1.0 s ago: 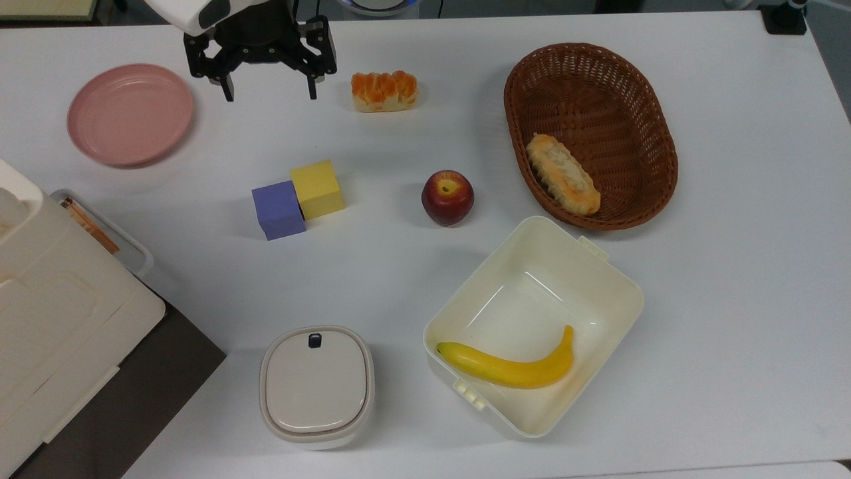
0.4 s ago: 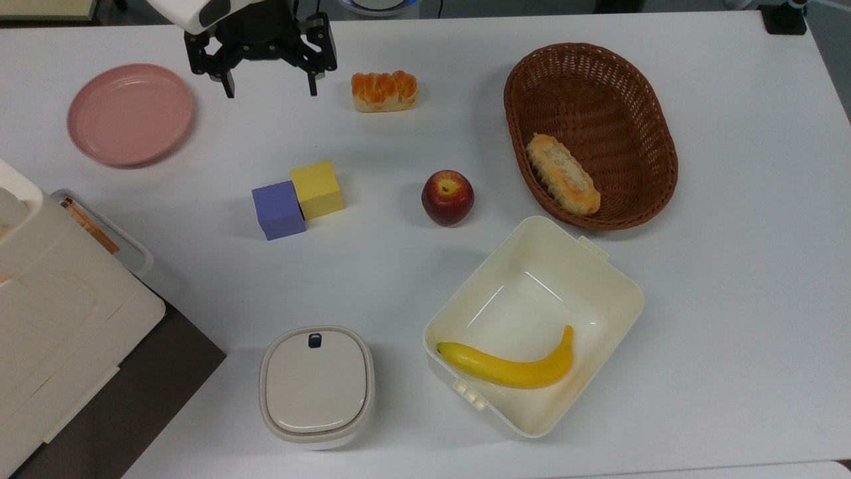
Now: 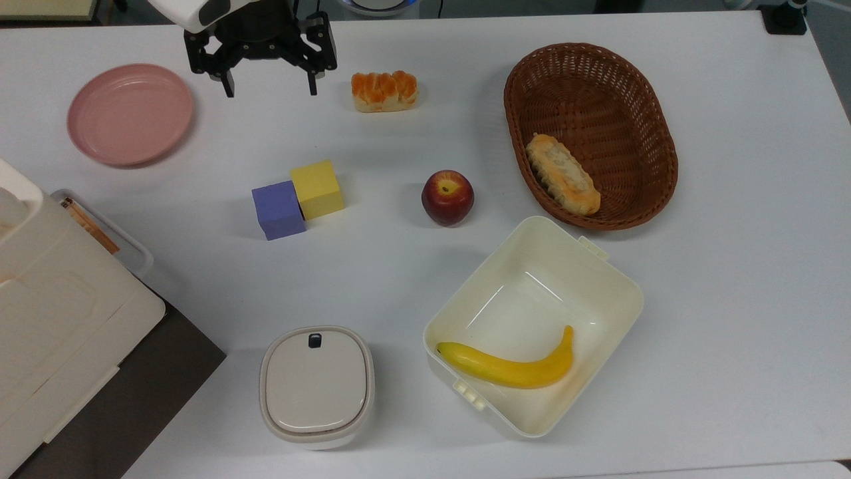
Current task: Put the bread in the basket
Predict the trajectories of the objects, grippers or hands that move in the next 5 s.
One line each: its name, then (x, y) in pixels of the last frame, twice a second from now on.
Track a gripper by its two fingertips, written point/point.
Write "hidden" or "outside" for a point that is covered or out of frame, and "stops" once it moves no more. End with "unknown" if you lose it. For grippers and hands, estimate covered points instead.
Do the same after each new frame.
gripper: (232, 90)/(307, 88) (232, 89)/(307, 88) (233, 88)/(308, 87) (233, 87)/(308, 85) (237, 84)/(312, 80) (237, 79)/(311, 74) (253, 55)/(325, 43) (315, 46)/(376, 26) (340, 58)/(393, 34) (358, 83)/(405, 57) (369, 95)/(413, 70)

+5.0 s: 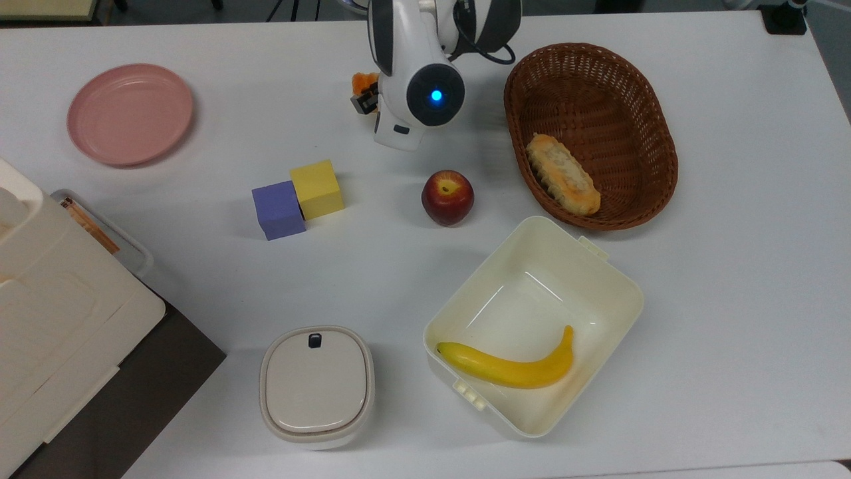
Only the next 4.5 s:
small bread roll with orange top: (384, 92) (389, 92) (388, 95) (392, 92) (457, 88) (535, 107) (552, 109) stops
gripper: (368, 94)/(413, 69) (380, 91)/(399, 79) (389, 85)/(390, 85) (393, 82)/(393, 81) (450, 81)/(451, 80) (549, 71)/(554, 69) (532, 95)/(584, 87) (397, 110)/(467, 110) (246, 91)/(320, 98) (228, 90)/(303, 95)

